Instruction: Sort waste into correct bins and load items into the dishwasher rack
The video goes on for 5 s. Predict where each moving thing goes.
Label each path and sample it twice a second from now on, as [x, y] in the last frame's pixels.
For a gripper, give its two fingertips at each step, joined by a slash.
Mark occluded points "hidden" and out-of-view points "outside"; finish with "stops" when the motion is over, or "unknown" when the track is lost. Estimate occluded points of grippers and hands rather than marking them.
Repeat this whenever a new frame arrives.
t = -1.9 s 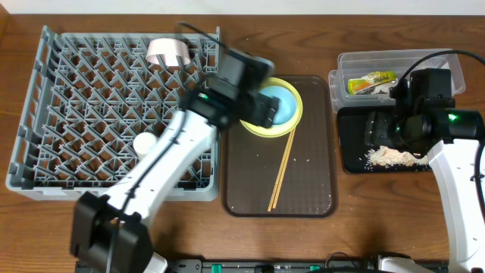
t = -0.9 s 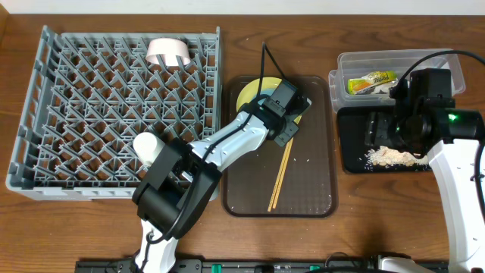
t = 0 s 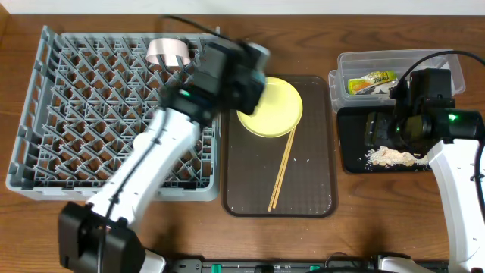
light blue bowl: [247, 79] [196, 80] [184, 87] [176, 97] [173, 102] [170, 102] stops
robot's left gripper: [263, 87]/[263, 88] [200, 71]/[200, 71] [179, 76]/[179, 76] [163, 87]/[164, 78] [144, 92]/[151, 75] [136, 82]/[161, 69] [213, 108]/[247, 115] [251, 143]/[280, 156] [251, 160]/[277, 172] [252, 163]/[278, 176] [256, 160]/[282, 172]

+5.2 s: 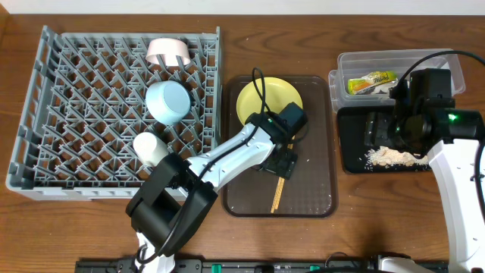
wooden chopstick: [282, 171] [282, 171] [279, 171] [276, 170] [277, 172] [268, 174] [246, 131] [206, 110] [207, 118] [209, 121] [210, 121]
robot's left gripper: [259, 158]/[285, 171] [257, 162]/[283, 174] [258, 162]/[283, 174] [276, 169]/[283, 172] [280, 172]/[281, 173] [270, 174]/[271, 175] [238, 126]/[239, 127] [207, 110]/[208, 110] [200, 109]/[211, 111] [250, 121]/[261, 127] [284, 162]/[295, 171]

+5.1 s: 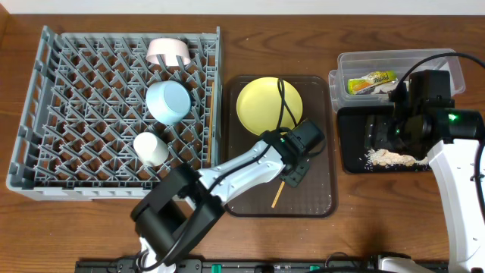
yellow plate: [269, 107] [269, 107] [269, 107] [269, 107] [269, 107] [269, 107] [269, 107] [269, 107] [266, 105] [250, 97] [235, 88]
wooden chopstick: [289, 168] [289, 168] [280, 161] [247, 111] [201, 100] [203, 115] [202, 119] stops
robot's left gripper: [284, 165]/[295, 174] [287, 170]/[290, 172] [285, 174]/[285, 174] [235, 108]/[236, 109] [202, 107]/[203, 107] [198, 107]/[211, 109] [239, 100]/[256, 107] [275, 118]/[289, 130] [277, 131]/[282, 136] [289, 140]/[289, 141] [279, 100]/[280, 101]

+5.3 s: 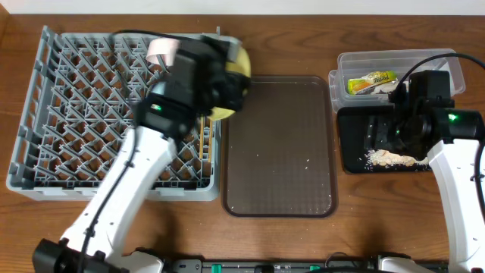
yellow plate: [225, 83] [211, 89] [210, 96] stops
robot's left gripper: [245, 78]/[246, 78] [216, 75]/[217, 75] [204, 82]/[215, 76] [164, 85]/[188, 81] [135, 129]/[165, 123] [130, 144]/[162, 139] [120, 163]/[160, 158] stops
robot's right gripper: [365, 137]/[396, 144] [365, 137]/[396, 144] [365, 137]/[396, 144] [366, 101]/[399, 107] [357, 116]/[387, 118] [354, 131]/[392, 134] [369, 151]/[412, 158] [370, 151]/[413, 158] [374, 153]/[417, 160] [367, 153]/[409, 156] [365, 151]/[407, 153]

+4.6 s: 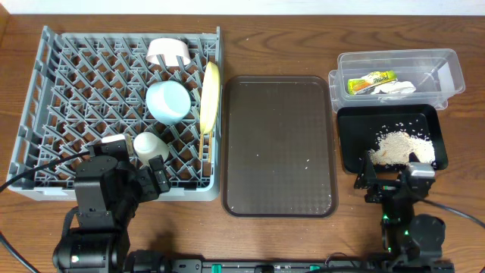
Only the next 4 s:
robot's left gripper: [119, 164]/[160, 158] [119, 164]/[160, 158] [119, 164]/[160, 158] [119, 164]/[160, 158] [118, 166]/[159, 161] [128, 172]/[166, 167] [127, 156]/[165, 153] stops

